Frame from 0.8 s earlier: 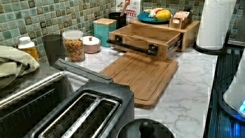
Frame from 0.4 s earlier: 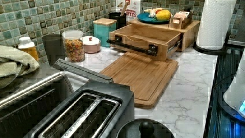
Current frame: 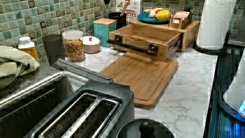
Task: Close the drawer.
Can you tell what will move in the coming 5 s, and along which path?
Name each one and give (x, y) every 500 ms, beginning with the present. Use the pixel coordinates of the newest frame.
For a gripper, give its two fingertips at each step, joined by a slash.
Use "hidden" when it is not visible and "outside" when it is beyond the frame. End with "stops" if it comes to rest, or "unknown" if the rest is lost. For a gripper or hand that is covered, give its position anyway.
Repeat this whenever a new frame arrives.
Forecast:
wooden drawer with black handle: (145, 40) (145, 40) (145, 40) (145, 40) (145, 40) (145, 40) (147, 39) (151, 37) (156, 35) (158, 34) (159, 33)
black robot gripper: (106, 4)/(108, 4) (109, 20)/(111, 20) (111, 34)/(114, 34) (112, 44)/(114, 44) (119, 49)/(121, 49) (126, 52)/(128, 52) (129, 50)/(131, 51) (136, 46)/(138, 46) (143, 42)/(145, 43) (146, 40)/(149, 41) (148, 39)/(150, 40)

